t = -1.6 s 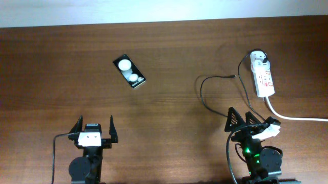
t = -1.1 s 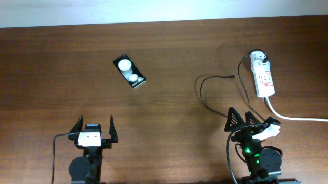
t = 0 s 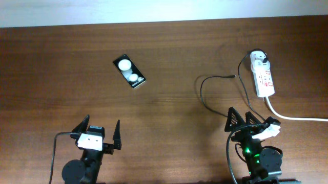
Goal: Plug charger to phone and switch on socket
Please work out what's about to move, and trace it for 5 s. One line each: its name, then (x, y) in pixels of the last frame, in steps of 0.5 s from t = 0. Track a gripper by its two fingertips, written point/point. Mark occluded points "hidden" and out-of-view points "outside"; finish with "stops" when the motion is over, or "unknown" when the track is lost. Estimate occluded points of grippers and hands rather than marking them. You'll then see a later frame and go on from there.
robot's left gripper: (89, 116)/(118, 120) (88, 116)/(117, 120) (89, 112)/(117, 117) (89, 113)/(117, 117) (87, 117)/(116, 119) (93, 117)/(119, 117) (91, 104)/(119, 104) (108, 81)/(131, 79) (108, 28)/(134, 17) (118, 64)/(138, 54) (121, 75)/(139, 66)

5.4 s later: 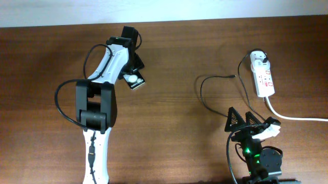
black Galaxy phone: (130, 72) (132, 75) (132, 74) (132, 66) (131, 58) (133, 57) (147, 79) (161, 102) (155, 100) (146, 95) (143, 93)
robot's left gripper: (124, 76)/(138, 69) (125, 77)/(146, 75) (125, 77)/(145, 74) (127, 77)/(143, 75) (121, 61)/(139, 59) (125, 45)/(145, 44) (122, 95)/(143, 97) (156, 117)/(170, 113) (139, 99)/(146, 85) stops
robot's right gripper: (231, 108)/(247, 112) (231, 108)/(247, 112) (231, 108)/(247, 112) (231, 108)/(247, 112) (231, 108)/(247, 112) (231, 108)/(247, 112) (231, 108)/(247, 112) (231, 108)/(247, 112) (223, 112)/(238, 113) (206, 134)/(209, 123) (191, 109)/(195, 100)

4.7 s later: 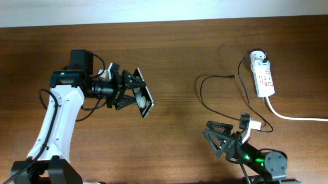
black Galaxy phone: (143, 93) (143, 93) (143, 93) (143, 93) (143, 93) (143, 91) (143, 96) (137, 106) (135, 107) (134, 107) (133, 117)
robot's left gripper: (137, 98)/(145, 84) (137, 99)/(145, 84) (137, 98)/(144, 84) (137, 98)/(144, 84) (136, 98)/(144, 84) (126, 95)/(135, 78) (106, 133)/(116, 116) (124, 119)/(120, 100) (134, 102)/(134, 97) (135, 101)/(135, 101) (131, 111)/(131, 110)
robot's right gripper: (205, 131)/(208, 123) (162, 115)/(167, 109) (147, 120)/(168, 111) (135, 103)/(150, 99) (138, 100)/(143, 99) (147, 100)/(148, 100) (148, 103)/(148, 103) (139, 112)/(139, 112) (138, 109)/(138, 109) (138, 110)/(141, 115) (156, 113)/(167, 126)

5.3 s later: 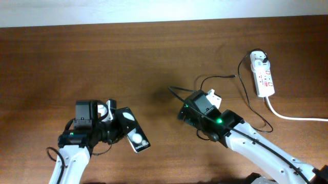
black Galaxy phone: (132, 130) (156, 124) (156, 124) (157, 124) (157, 125) (161, 102) (148, 94) stops
black charger cable: (239, 95) (239, 95) (241, 96) (241, 97) (241, 99) (239, 102) (228, 112) (225, 115) stops
robot's left gripper: (136, 125)/(136, 125) (161, 120)/(161, 119) (161, 120)/(161, 119) (160, 120)/(160, 120) (161, 121)/(161, 121) (168, 96)/(168, 96) (152, 86)/(152, 86) stops
robot's right gripper: (184, 111)/(205, 122) (217, 65)/(237, 77) (216, 78)/(218, 79) (184, 88)/(202, 86) (197, 86)/(198, 86) (204, 99)/(204, 99) (169, 133)/(169, 133) (166, 132)/(166, 132) (166, 130)/(166, 130) stops

